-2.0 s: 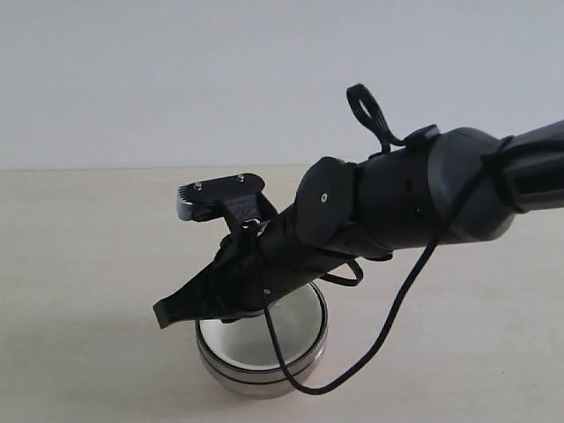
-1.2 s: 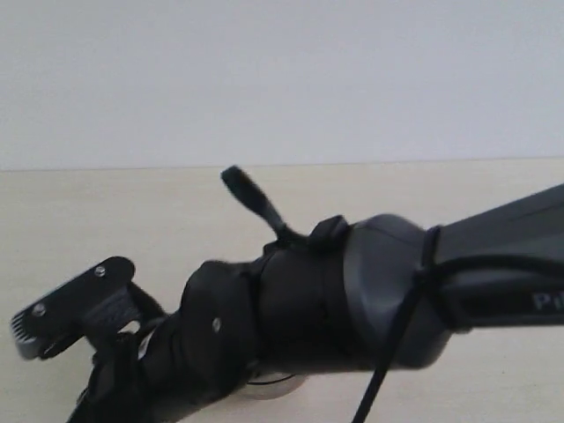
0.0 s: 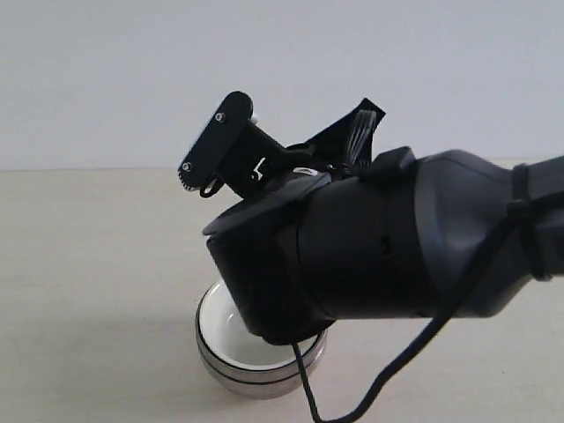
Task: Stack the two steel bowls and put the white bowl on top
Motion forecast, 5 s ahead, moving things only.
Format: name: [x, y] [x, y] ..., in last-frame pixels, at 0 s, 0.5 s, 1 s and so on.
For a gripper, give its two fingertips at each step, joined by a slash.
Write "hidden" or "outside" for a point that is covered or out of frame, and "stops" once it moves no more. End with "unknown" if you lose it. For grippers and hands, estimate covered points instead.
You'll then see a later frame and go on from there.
white bowl: [261, 323] [261, 323] [261, 323] [261, 323] [267, 315] [278, 302] hidden [282, 297] stops
steel bowl: [262, 329] [262, 329] [262, 329] [262, 329] [268, 321] [278, 309] hidden [282, 304] stops
steel bowl: [262, 341] [262, 341] hidden hidden hidden hidden hidden [282, 315] stops
robot's right gripper: [317, 169]/[317, 169] [95, 312]/[95, 312] [83, 375]/[83, 375] [174, 384]/[174, 384] [211, 357]/[211, 357] [208, 354]/[208, 354] [203, 271]/[203, 271] [400, 198]/[400, 198] outside outside outside

